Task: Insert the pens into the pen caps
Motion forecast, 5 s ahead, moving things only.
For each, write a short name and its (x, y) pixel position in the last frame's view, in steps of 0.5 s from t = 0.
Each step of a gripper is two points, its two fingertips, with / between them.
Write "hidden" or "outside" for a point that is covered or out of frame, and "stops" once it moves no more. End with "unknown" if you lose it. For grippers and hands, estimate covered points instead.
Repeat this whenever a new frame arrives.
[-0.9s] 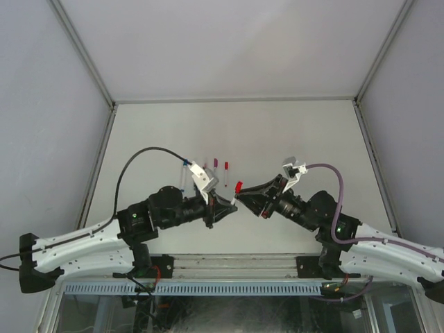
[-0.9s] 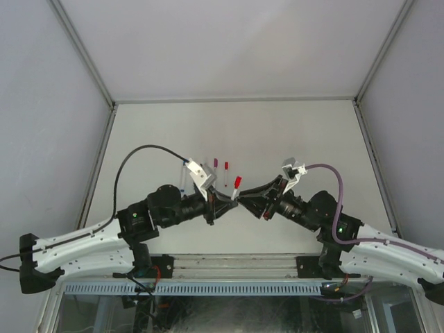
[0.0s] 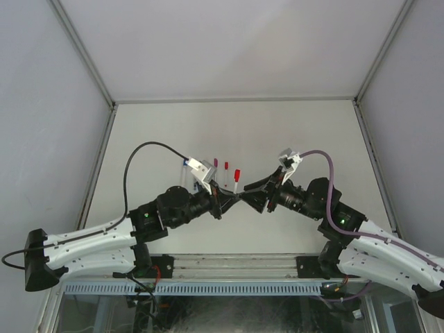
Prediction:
white pen with red cap: (236, 184) (239, 185) (239, 181) (243, 166) (240, 166) (236, 171) stops
robot's left gripper: (239, 196)/(239, 196) (242, 198)/(242, 198) (231, 188)/(243, 199) (185, 172)/(204, 176) (166, 178)/(188, 183) (157, 178)/(180, 183) (157, 178)/(180, 183) (157, 178)/(180, 183) (155, 178)/(179, 182) (144, 177)/(170, 179) (130, 181)/(156, 179)
robot's right gripper: (239, 194)/(244, 188) (235, 191)/(237, 188) (236, 184)/(236, 184) (242, 165)/(242, 165) (240, 165)/(240, 165) (236, 171)/(236, 171) (237, 175)/(238, 175) (235, 175)/(238, 175) (234, 171)/(244, 171) (245, 162)/(270, 156) (290, 176)/(315, 171)

